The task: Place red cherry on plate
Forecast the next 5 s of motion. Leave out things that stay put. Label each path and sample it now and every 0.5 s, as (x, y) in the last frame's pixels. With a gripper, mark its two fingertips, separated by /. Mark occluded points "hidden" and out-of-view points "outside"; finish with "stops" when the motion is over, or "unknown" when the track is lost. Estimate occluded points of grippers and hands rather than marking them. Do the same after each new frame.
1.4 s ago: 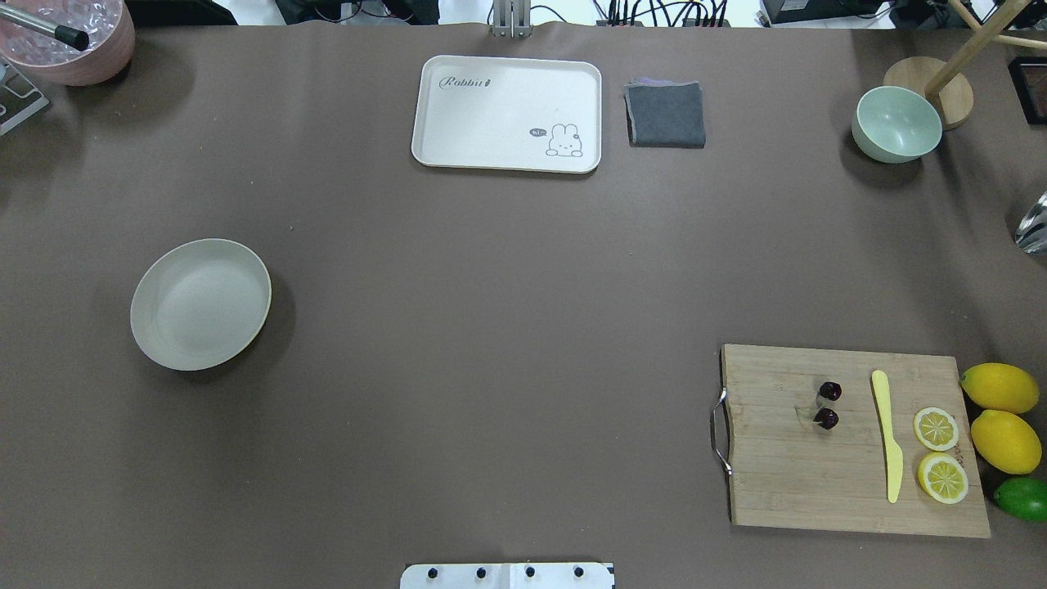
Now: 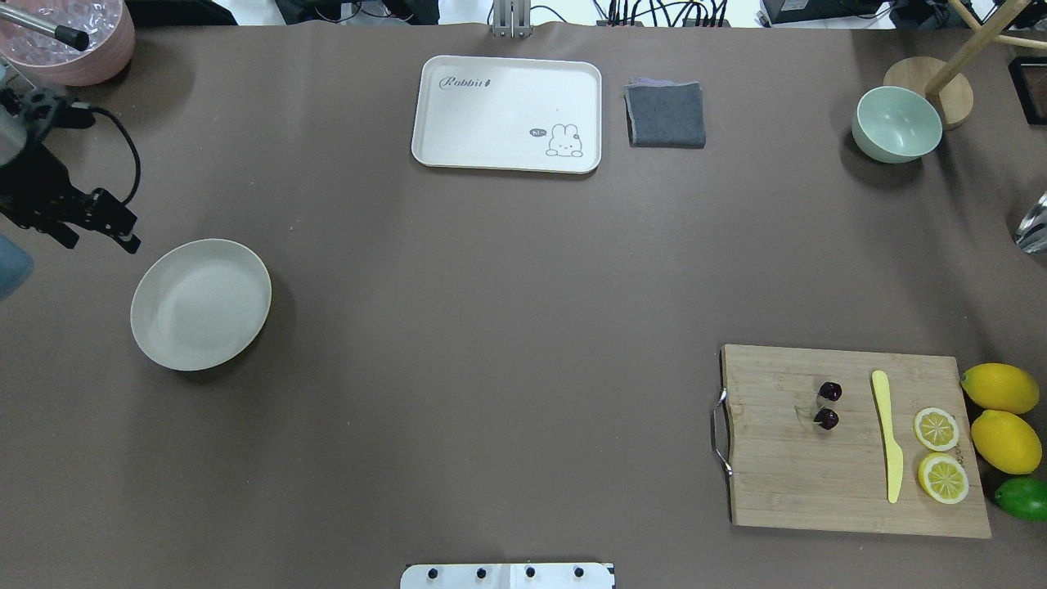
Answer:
round cream plate: (201, 304) (201, 304) (201, 304) (205, 300) (233, 272) (261, 244) (340, 247) (424, 270) (464, 288) (503, 306) (520, 314)
robot's left gripper: (69, 239)/(128, 244) (112, 277)/(165, 282) (115, 285)/(163, 290) (133, 295)/(154, 297) (149, 294)/(151, 294) (178, 257)/(180, 256) (258, 231)/(261, 231) (387, 305)/(390, 304) (437, 329)/(439, 329) (457, 332)/(461, 330) (371, 323)/(421, 304)

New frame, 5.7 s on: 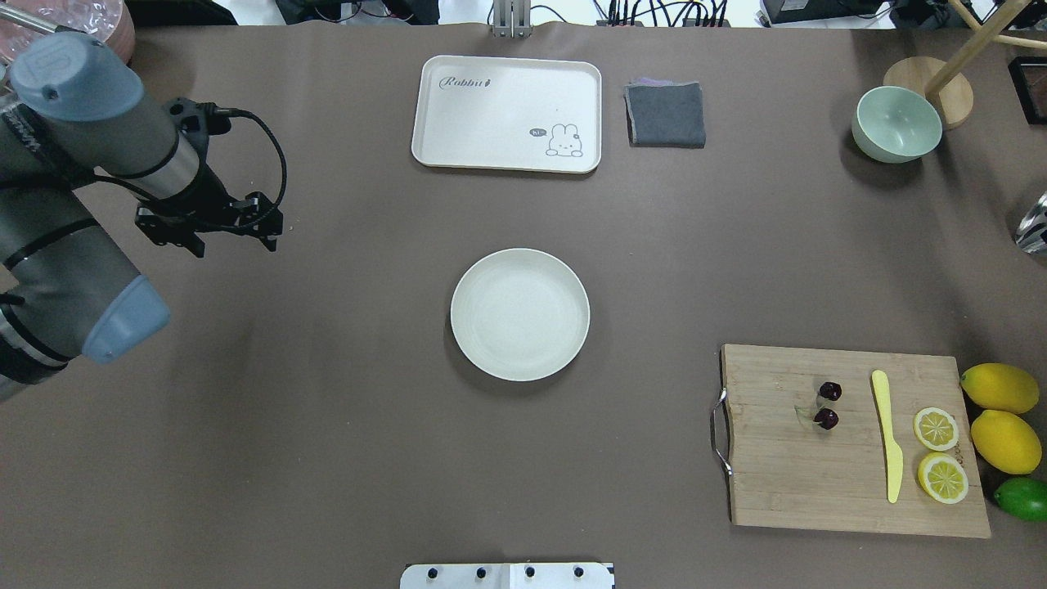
robot's left gripper: (197, 246)/(264, 243) (72, 213)/(140, 225) outside/(27, 206) outside outside outside outside stops
robot's right gripper: (1045, 244)/outside (1044, 242)/outside (1042, 243)/outside (1019, 239)/outside (924, 253)/(989, 250) (832, 310)/(900, 315) (829, 348)/(896, 357) (831, 387)/(896, 396) (813, 407)/(877, 414) (806, 410)/(867, 416) (799, 410)/(834, 415)

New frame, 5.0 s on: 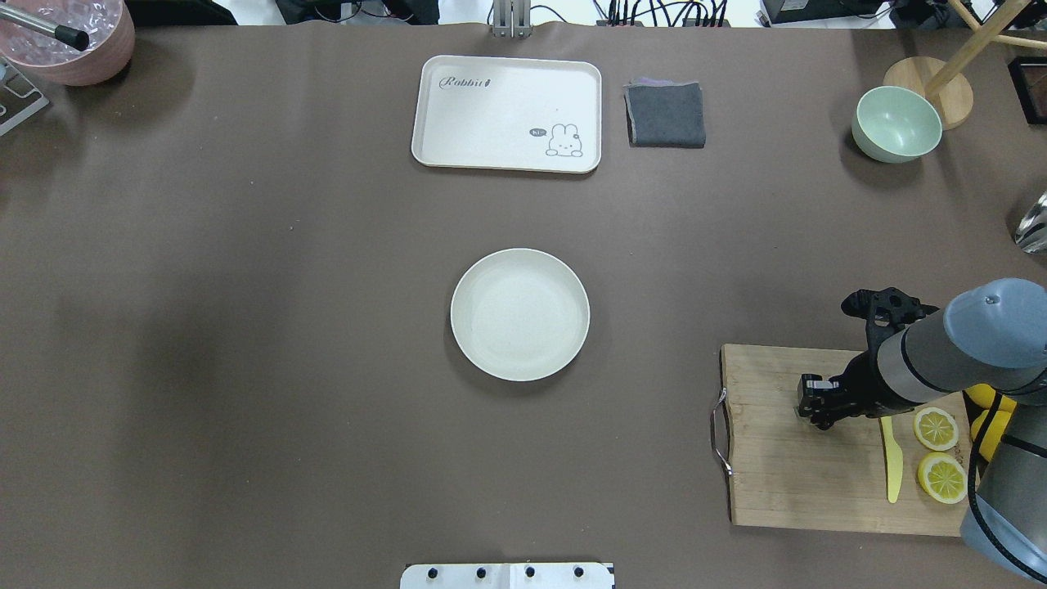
pair of dark red cherries: (823, 407) (779, 380) (735, 352) (656, 313) (561, 314) (538, 327) (529, 343) (525, 352) stops
robot's right gripper: (799, 410)/(834, 415) (800, 410)/(813, 412) (733, 359)/(747, 363) (655, 312)/(668, 316) (561, 317)/(574, 322) (524, 329)/(549, 340) (545, 305)/(601, 330) (696, 261)/(762, 277) (849, 258)/(917, 256) (1021, 267)/outside outside

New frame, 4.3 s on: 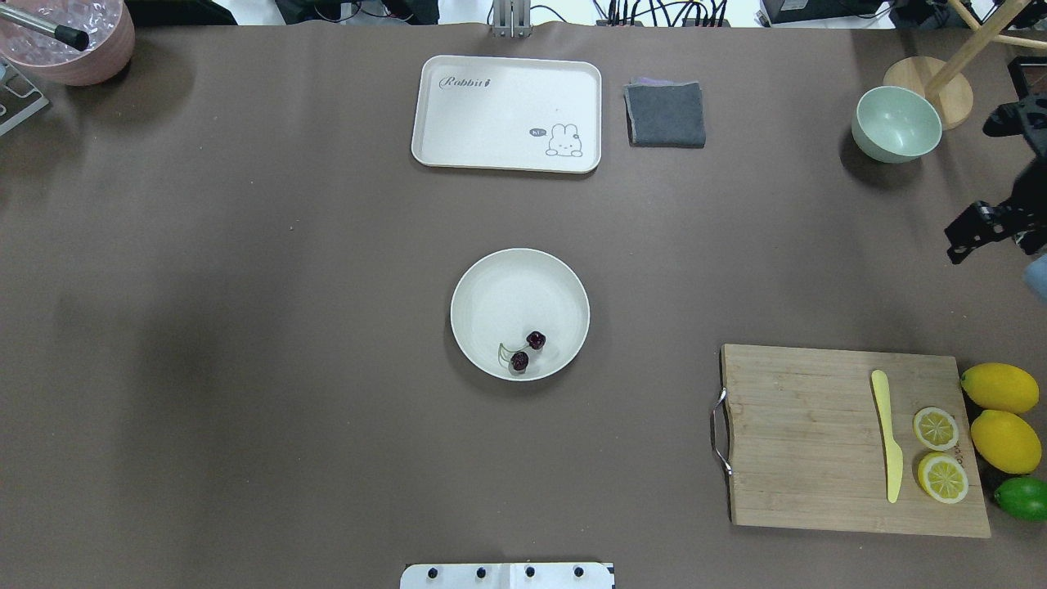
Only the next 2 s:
robot's right gripper: (954, 261)/(1021, 253) outside outside outside outside

